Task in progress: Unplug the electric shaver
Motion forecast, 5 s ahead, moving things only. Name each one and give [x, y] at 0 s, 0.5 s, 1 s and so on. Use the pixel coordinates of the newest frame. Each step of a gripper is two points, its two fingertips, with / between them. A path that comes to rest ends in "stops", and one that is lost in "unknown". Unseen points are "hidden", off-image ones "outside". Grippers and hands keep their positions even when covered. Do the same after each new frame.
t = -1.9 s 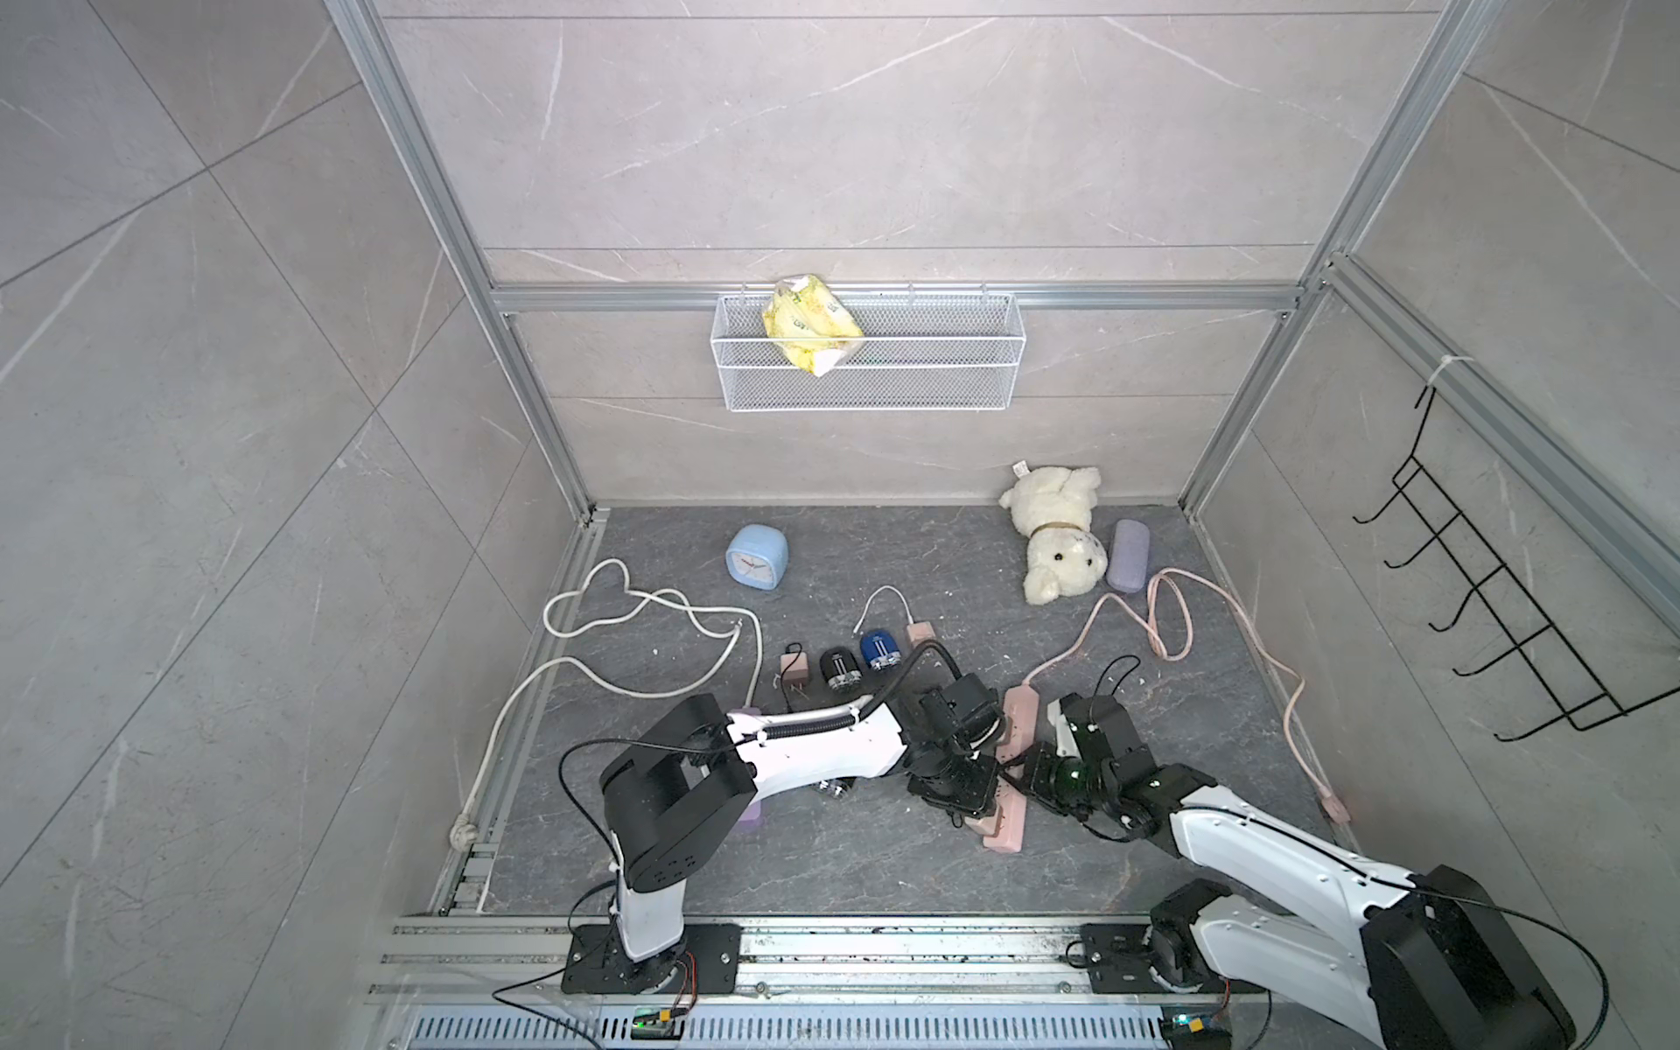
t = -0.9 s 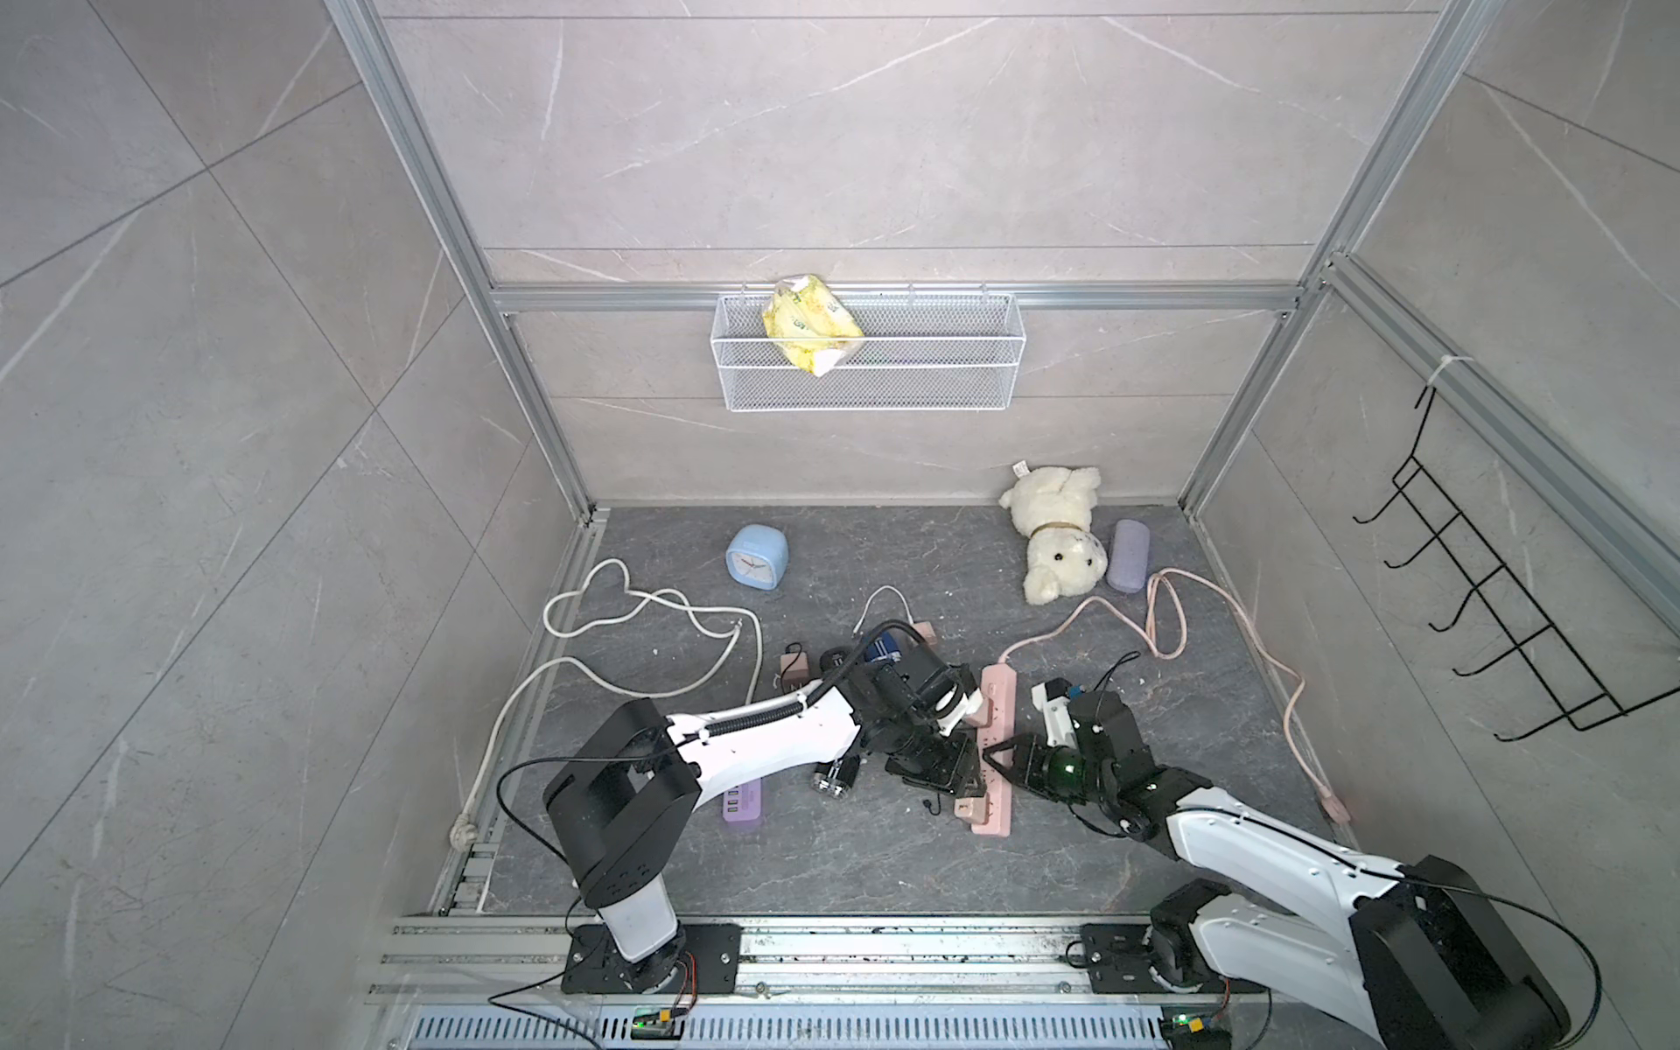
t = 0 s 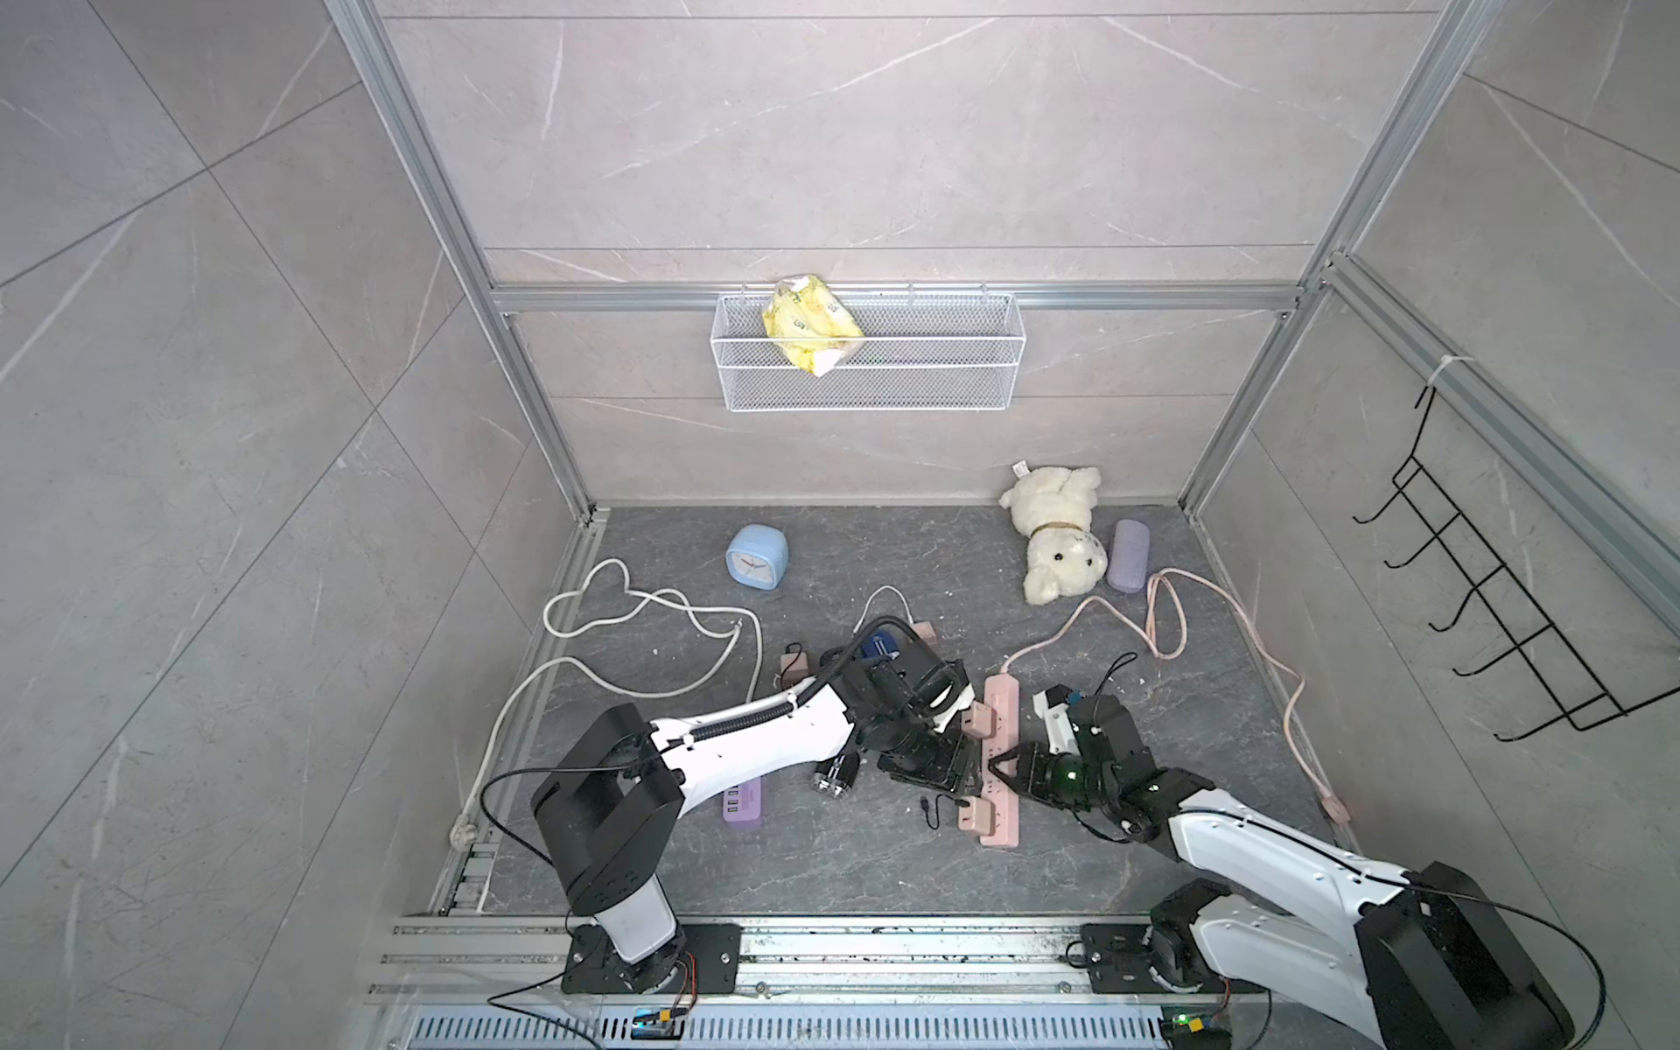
pink charger with short cable: [974, 816] [974, 816] [974, 816] [974, 816] [974, 816] [974, 816] [974, 816] [969, 812] [949, 788] [942, 767] hidden
robot's left gripper: [944, 781]/[980, 789] [919, 790]/[982, 802] [930, 793]/[988, 805] [945, 805]/[999, 818] [956, 808]/[995, 816] [967, 815]/[990, 819] [971, 816]/[989, 818] [966, 815]/[985, 816] [945, 788]/[962, 790] [947, 750]/[964, 755] [896, 768]/[915, 773]
robot's right gripper: [991, 766]/[1003, 771] [991, 766]/[1003, 771] [990, 766]/[1003, 771] [990, 766]/[1002, 770] [988, 765]/[1000, 770] [988, 765]/[1000, 770] [989, 765]/[1000, 769] [986, 762]/[998, 766] [967, 737]/[978, 740] [994, 758]/[1008, 763] [1005, 761]/[1020, 766]

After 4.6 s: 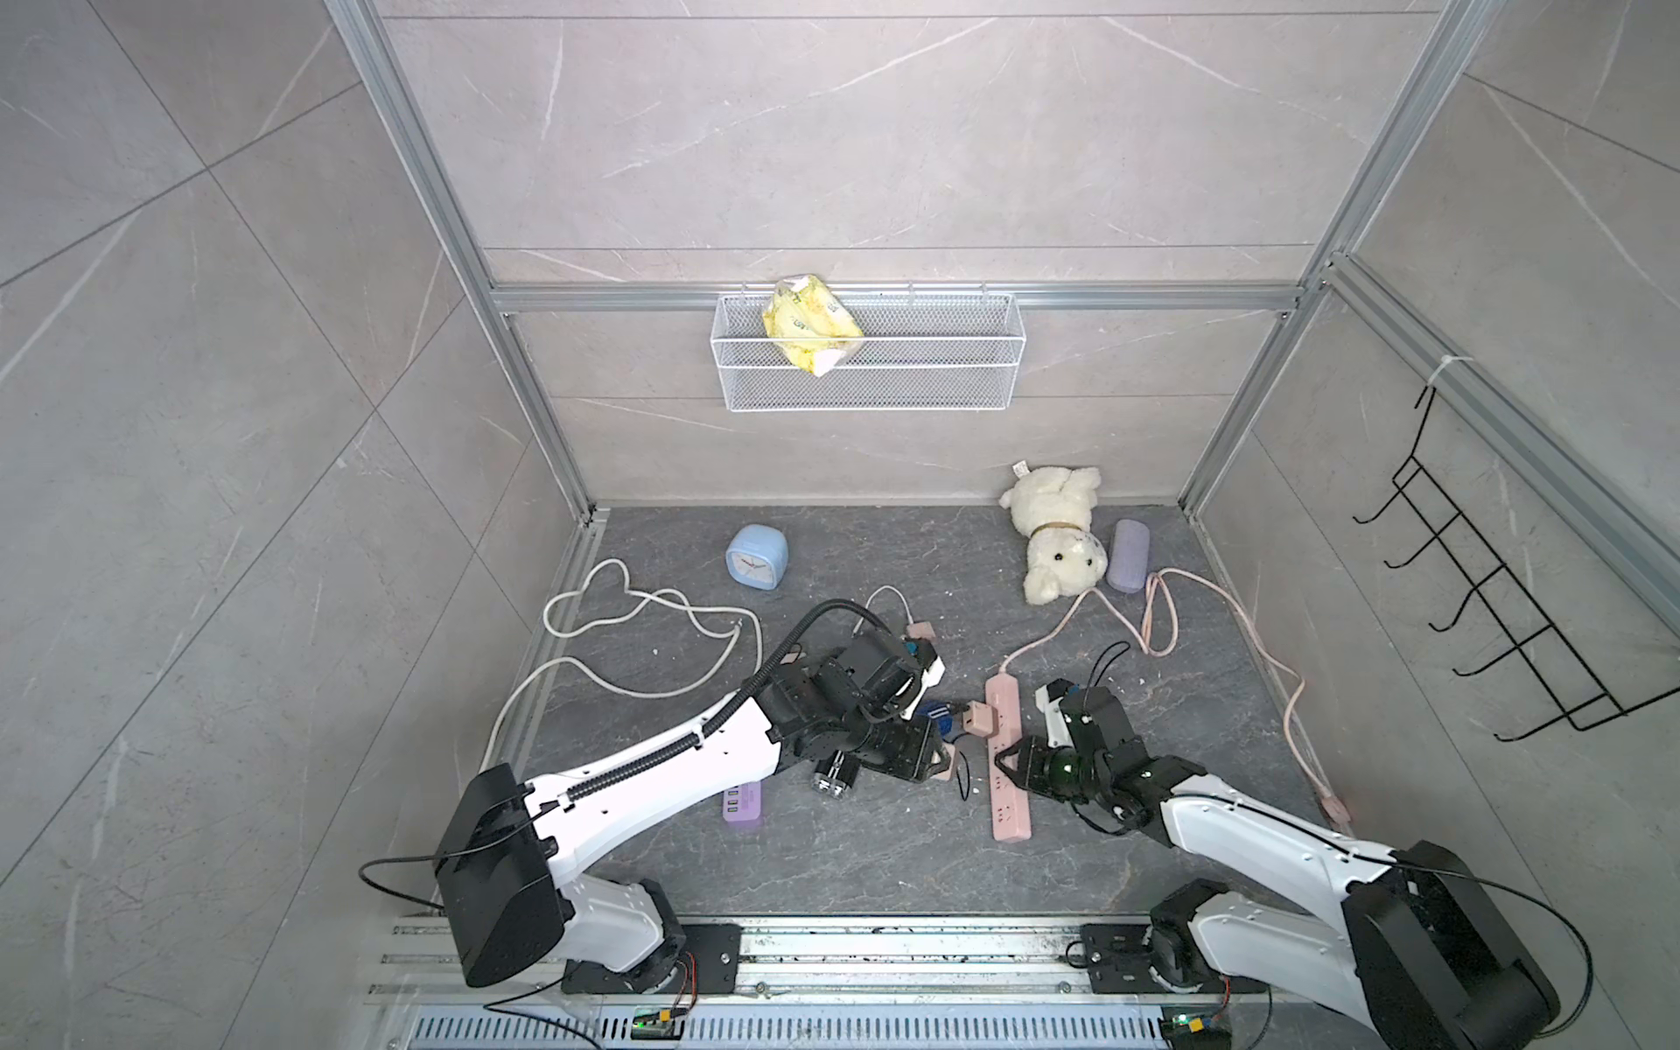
pink power strip: [1005, 759] [1015, 759] [1019, 759] [1021, 759] [1023, 759] [1043, 759] [1057, 759] [1066, 751] stops
pink charger with short cable: [940, 761] hidden [924, 816] [927, 817] [927, 833] stops
pink shaver charger: [977, 719] [988, 719] [991, 717] [992, 719] [993, 719] [1012, 719] [1029, 720] stops
robot's left gripper: [928, 759]/[946, 763] [899, 771]/[918, 776] [907, 807]/[925, 811] [915, 808]/[938, 812] [885, 816]/[931, 823] [858, 785]/[912, 793] [874, 735]/[928, 753] [903, 704]/[955, 746] [896, 699]/[940, 746] [910, 699]/[947, 748] [919, 716]/[941, 745]
robot's right gripper: [998, 761]/[1011, 765] [1007, 760]/[1022, 765] [1011, 758]/[1026, 764] [1012, 762]/[1027, 767] [1013, 762]/[1028, 767] [1034, 760]/[1051, 765] [1050, 760]/[1068, 764] stops

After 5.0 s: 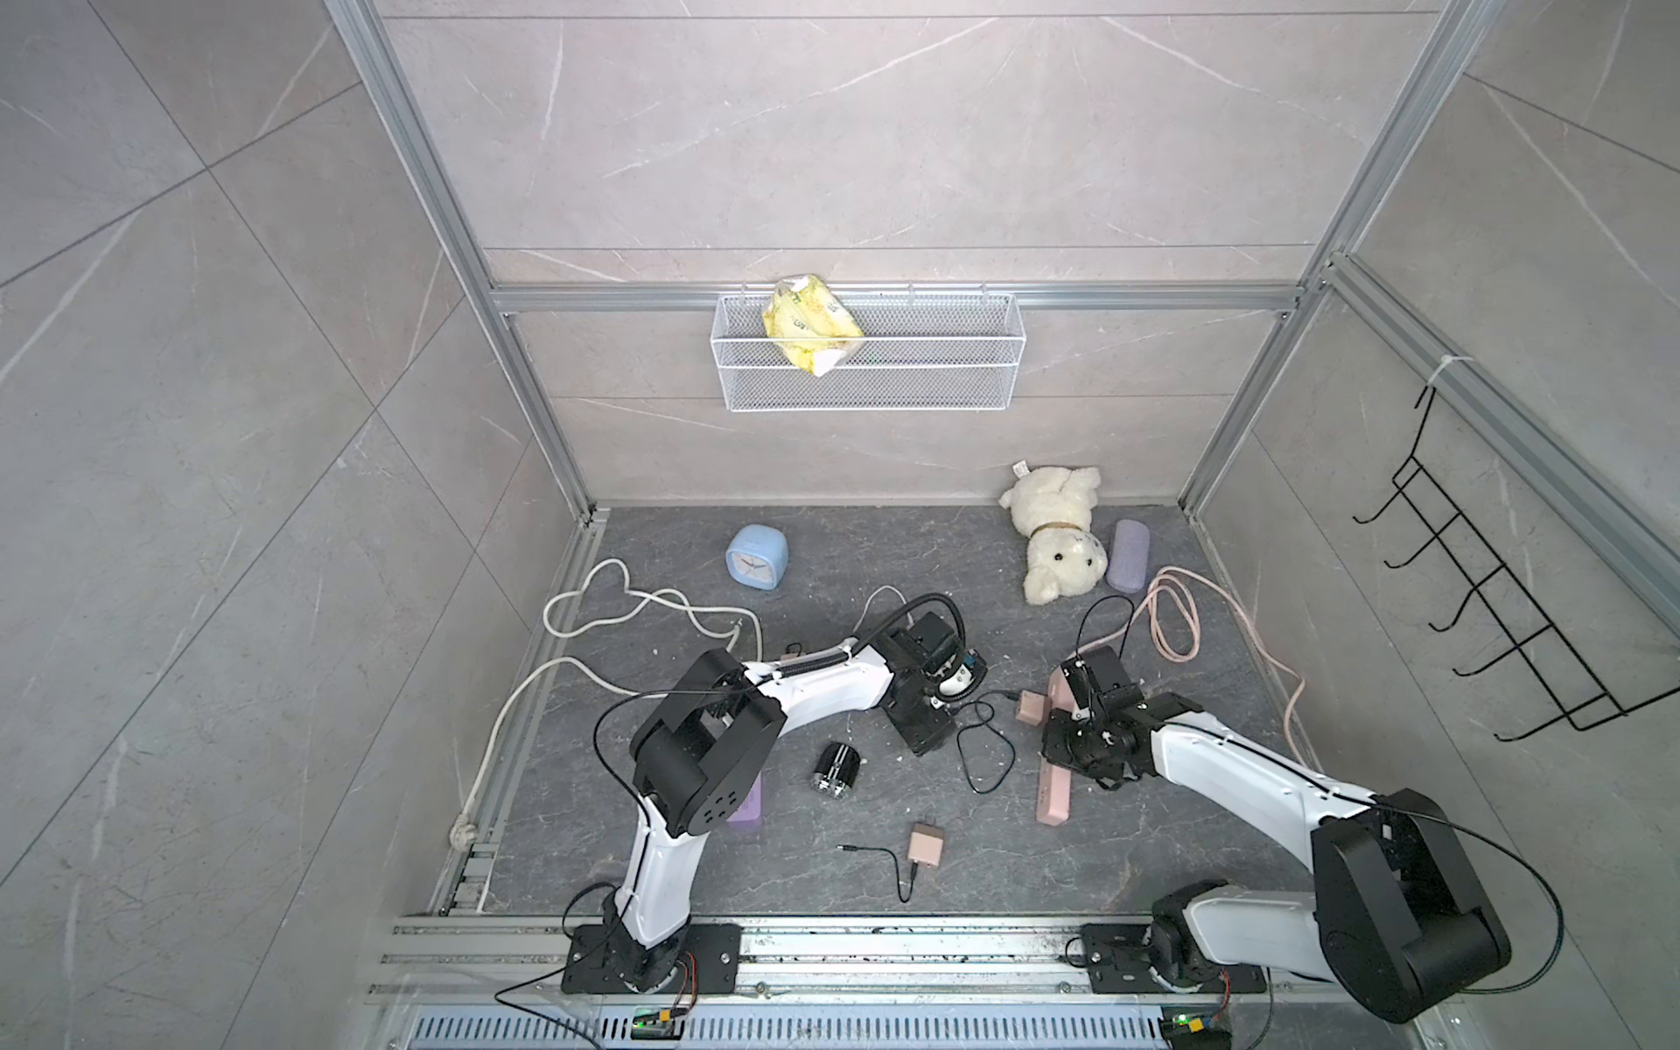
robot's right gripper: [1047, 750]/[1064, 755] [1045, 749]/[1065, 756] [1040, 759]/[1073, 770] [1047, 723]/[1083, 735] [1002, 715]/[1030, 732] [986, 712]/[1001, 725] [970, 715]/[982, 726] [967, 712]/[975, 721] stops

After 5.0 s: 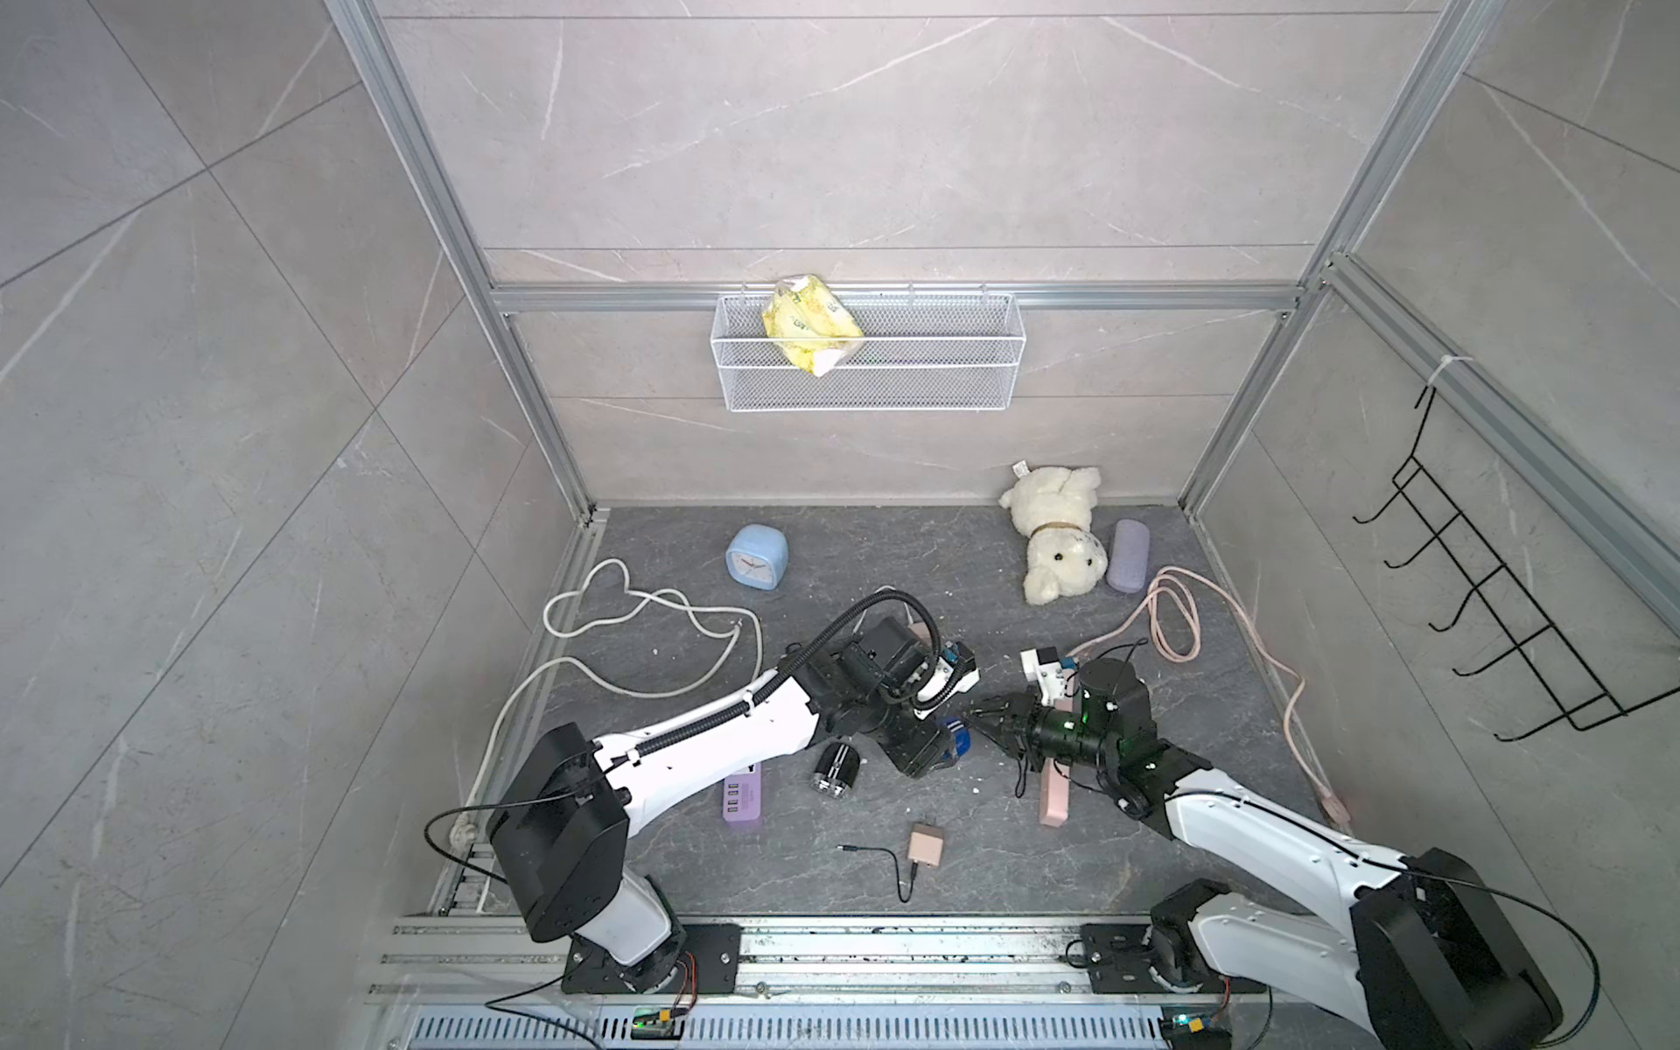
blue electric shaver: [950, 743] [940, 753] [925, 751] hidden hidden hidden [900, 730] stops
black shaver charging cable: [1008, 740] [1008, 738] [1011, 738] [1004, 739] [1000, 743] [995, 750] [986, 760] stops
robot's left gripper: [929, 731]/[954, 761] [921, 743]/[945, 773] [903, 741]/[931, 766] [898, 726]/[928, 743] [884, 720]/[918, 735] [876, 722]/[922, 742] [866, 705]/[919, 728] [858, 681]/[916, 706] [871, 686]/[927, 714] [875, 692]/[931, 721] [886, 692]/[940, 723]
robot's right gripper: [963, 713]/[963, 715] [972, 706]/[973, 708] [984, 719]/[985, 721] [987, 740]/[989, 742] [972, 761]/[974, 762] [963, 764]/[966, 766] [946, 763]/[959, 768] [974, 732]/[1002, 738] [1029, 752]/[1073, 764] [1035, 758]/[1074, 774] [1045, 766]/[1062, 773]

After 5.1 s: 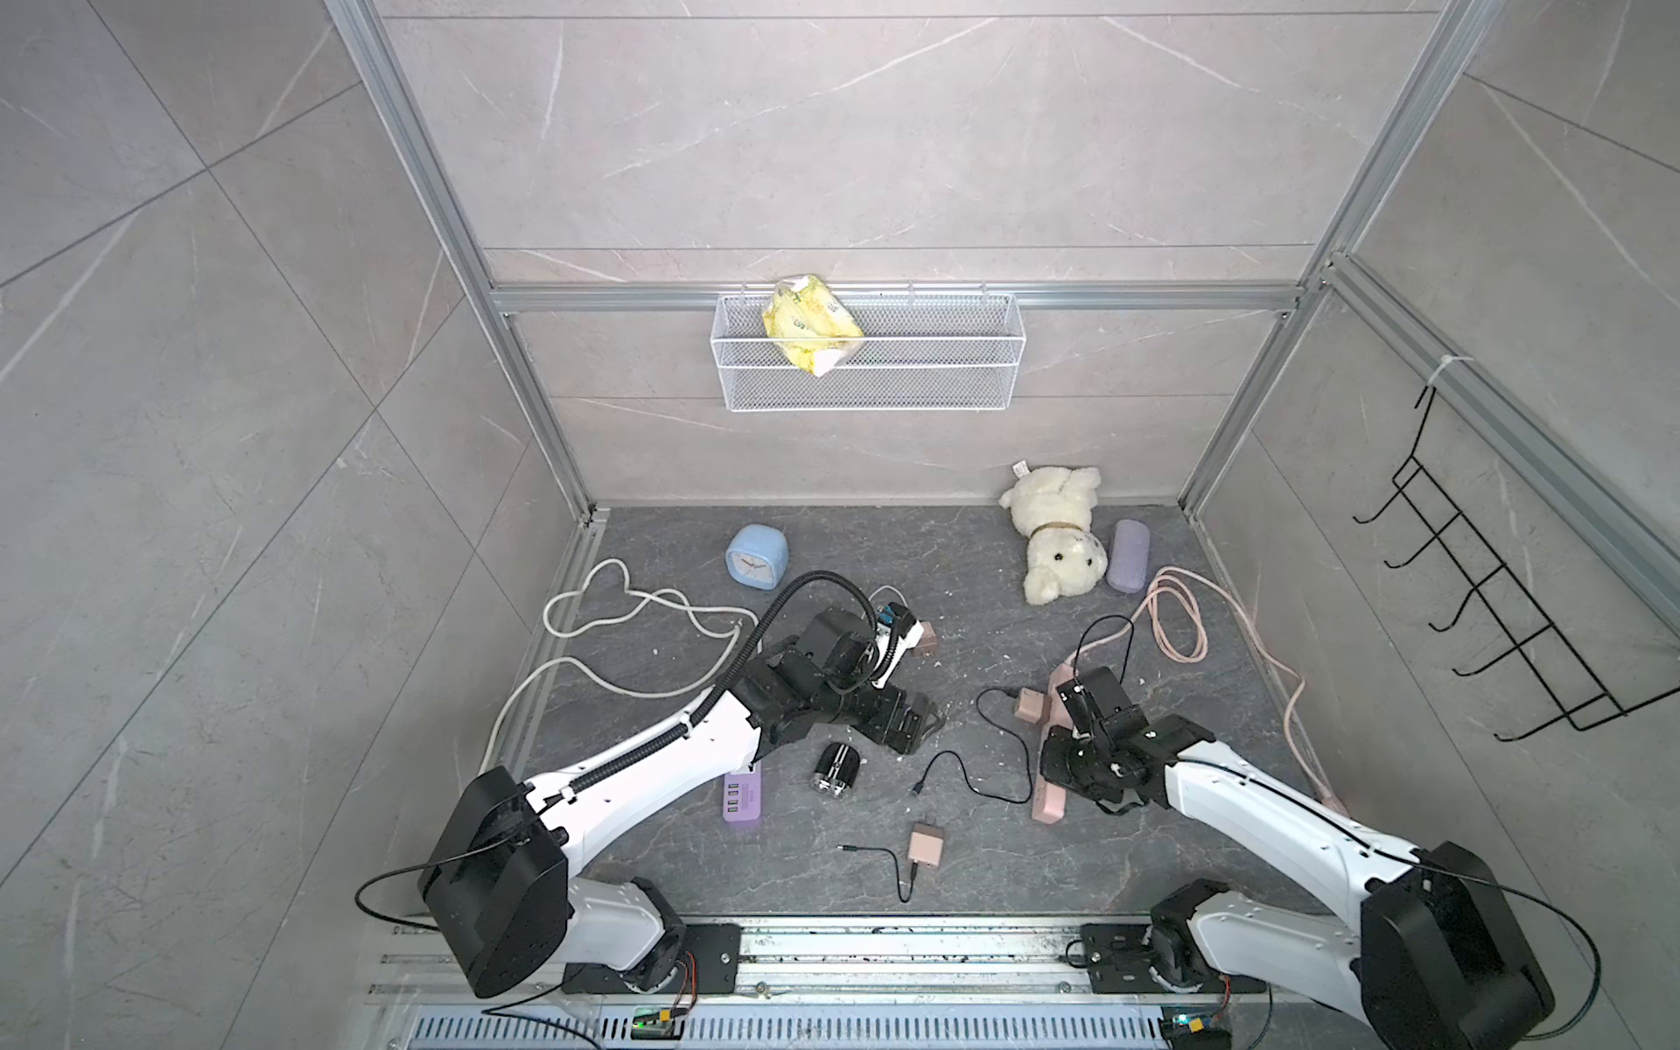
pink power strip: [1055, 743] [1047, 724] [1034, 717] [1034, 719] [1028, 719] [1026, 714] [1030, 711] stops
pink shaver charger: [1029, 703] [1016, 685] [1000, 682] [998, 682] [992, 686] [992, 682] [997, 676] stops
black shaver charging cable: [982, 756] [977, 751] [945, 743] stops
robot's left gripper: [890, 689]/[943, 721] [922, 650]/[973, 687] [932, 625]/[972, 658] [946, 640]/[986, 664] [965, 648]/[1004, 670] [979, 667]/[1006, 680] [989, 675]/[1005, 682] [991, 684]/[1010, 691] [985, 667]/[1015, 679] stops
robot's right gripper: [1044, 764]/[1061, 771] [1038, 752]/[1054, 756] [1031, 750]/[1047, 749] [1030, 751]/[1045, 750] [1026, 753]/[1042, 751] [1024, 746]/[1040, 744] stops

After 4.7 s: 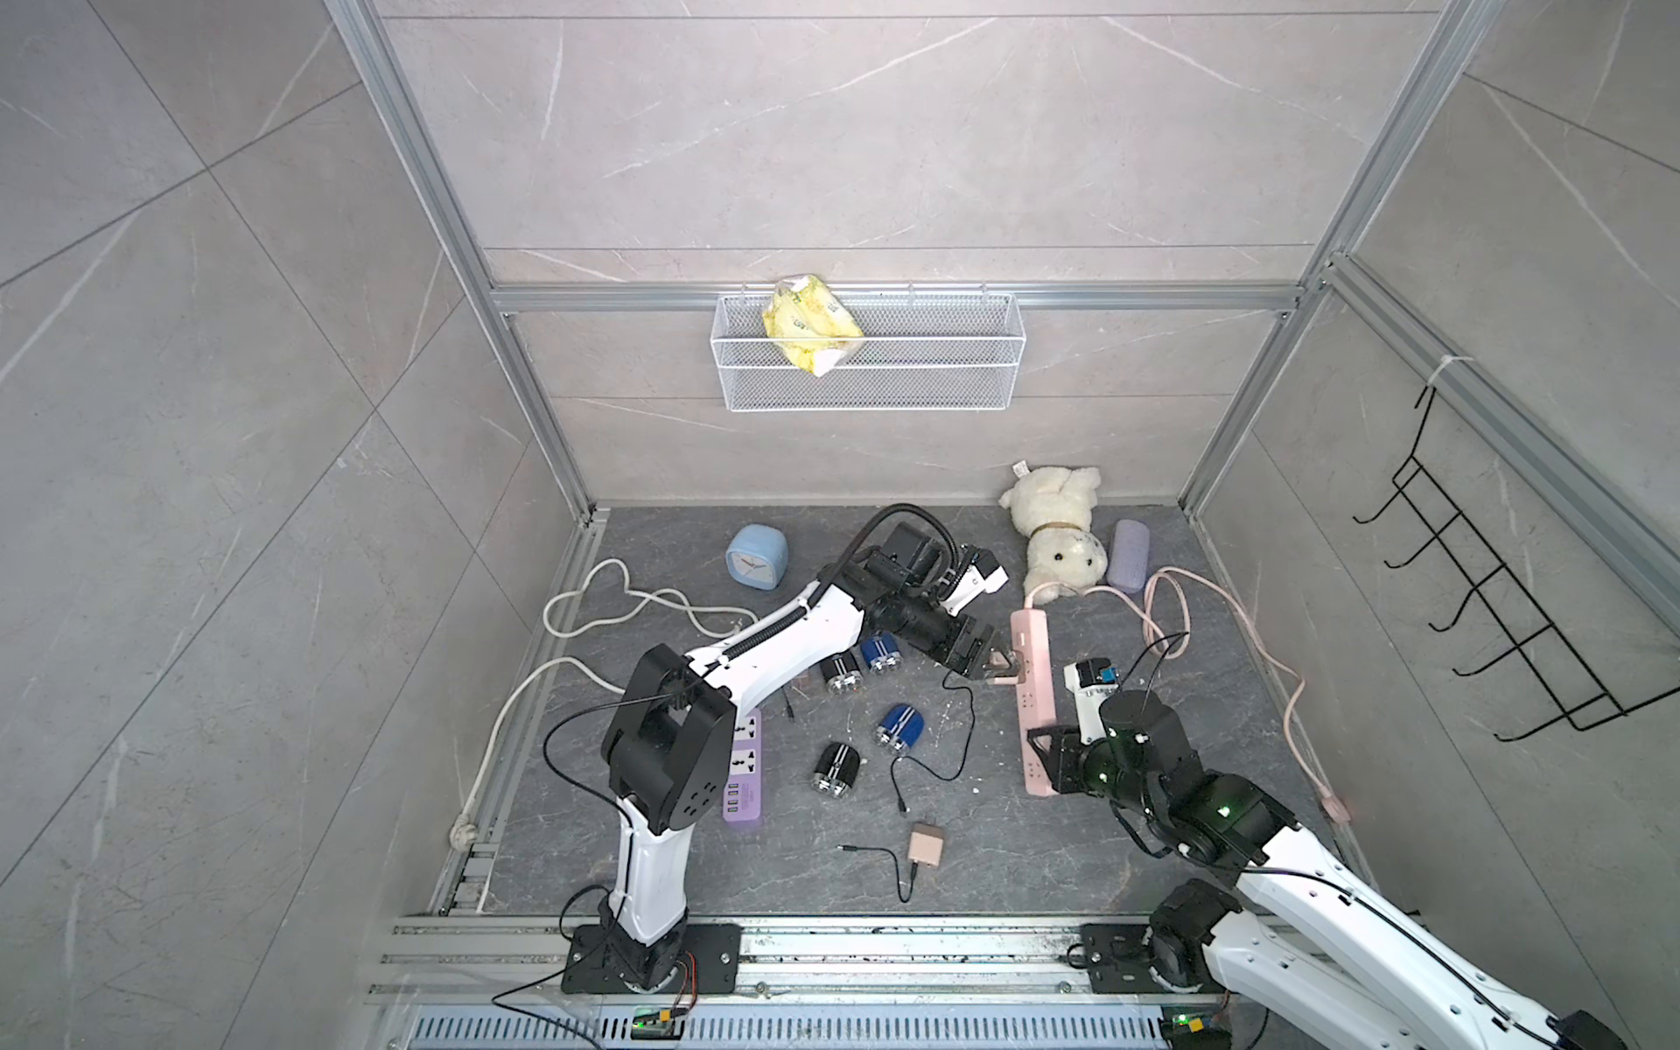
pink power strip: [1034, 701] [1034, 703] [1034, 703] [1037, 703] [1040, 698] [1037, 701] [1034, 701] [1034, 698] [1077, 702] [1074, 710] [1056, 720]
robot's left gripper: [982, 654]/[1018, 672] [989, 661]/[1013, 673] [1000, 666]/[1017, 674] [1003, 672]/[1015, 676] [1007, 669]/[1018, 673] [1006, 671]/[1017, 675] [1001, 670]/[1011, 676] [998, 669]/[1007, 675] [987, 691]/[995, 696] stops
robot's right gripper: [1031, 735]/[1047, 734] [1030, 736]/[1046, 734] [1030, 736]/[1046, 734] [1030, 738]/[1046, 736] [1034, 732]/[1050, 731] [1033, 735]/[1050, 734] [1031, 736]/[1048, 735] [1033, 734]/[1049, 734] [1096, 739]/[1115, 745] [1054, 729]/[1070, 735] [1042, 747]/[1058, 754]

